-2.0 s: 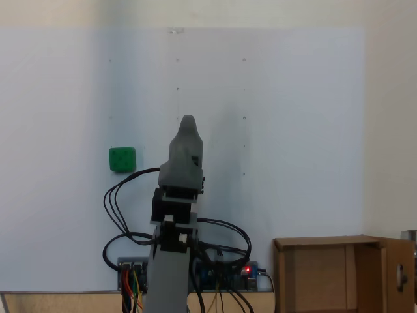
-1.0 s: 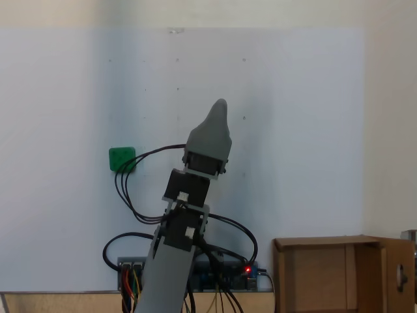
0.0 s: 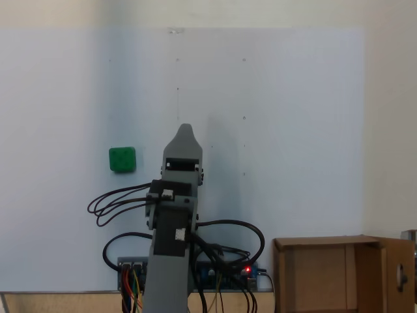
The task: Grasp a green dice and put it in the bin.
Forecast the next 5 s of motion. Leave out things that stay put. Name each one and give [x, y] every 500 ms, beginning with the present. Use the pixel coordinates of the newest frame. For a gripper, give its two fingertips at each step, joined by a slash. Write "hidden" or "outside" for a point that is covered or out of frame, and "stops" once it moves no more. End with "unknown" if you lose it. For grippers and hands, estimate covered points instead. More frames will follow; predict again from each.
grey robot gripper: [186, 132]/[186, 125] [174, 147]/[176, 131] [162, 163]/[165, 138] [144, 163]/[148, 132] [127, 163]/[131, 127] [121, 164]/[124, 123] [126, 166]/[130, 125] [136, 175]/[142, 138] [130, 168]/[135, 132] [121, 164]/[124, 128] [121, 166]/[123, 128]

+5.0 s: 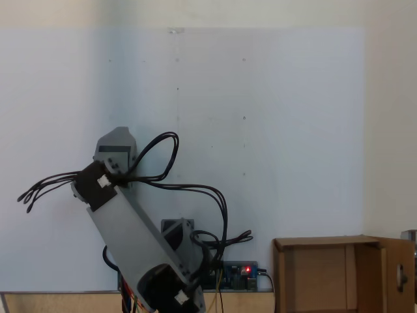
green dice: hidden hidden hidden hidden hidden hidden hidden hidden [263, 146] [279, 185] [304, 249]
grey robot gripper: [121, 166]/[123, 128] [121, 168]/[124, 128] [122, 169]/[126, 129] [123, 170]/[127, 130] [124, 171]/[129, 132] [123, 171]/[126, 130] [122, 171]/[124, 147] [121, 151]/[130, 127] [216, 155]/[233, 136] [267, 192]/[290, 183] [290, 254]/[317, 254]

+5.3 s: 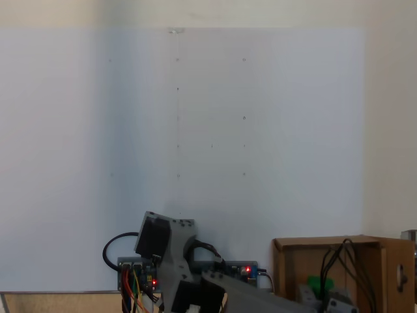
green dice: [320, 288] [324, 276] [329, 268] [339, 275] stops
grey robot gripper: [304, 290]/[333, 297] [309, 280]/[338, 283] [317, 273]/[355, 275] [340, 252]/[400, 257] [334, 133]/[344, 122] [192, 77]/[192, 72] [171, 83]/[169, 81] [175, 82]/[170, 78] [179, 82]/[171, 74] [190, 87]/[181, 90] [188, 97]/[179, 110]

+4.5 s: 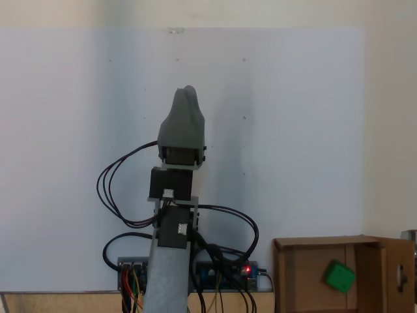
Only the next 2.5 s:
grey robot gripper: [190, 87]/[181, 90] [188, 97]/[179, 110] [188, 104]/[182, 111] [188, 110]/[185, 112] [188, 115]/[187, 114] [188, 116]/[188, 115]

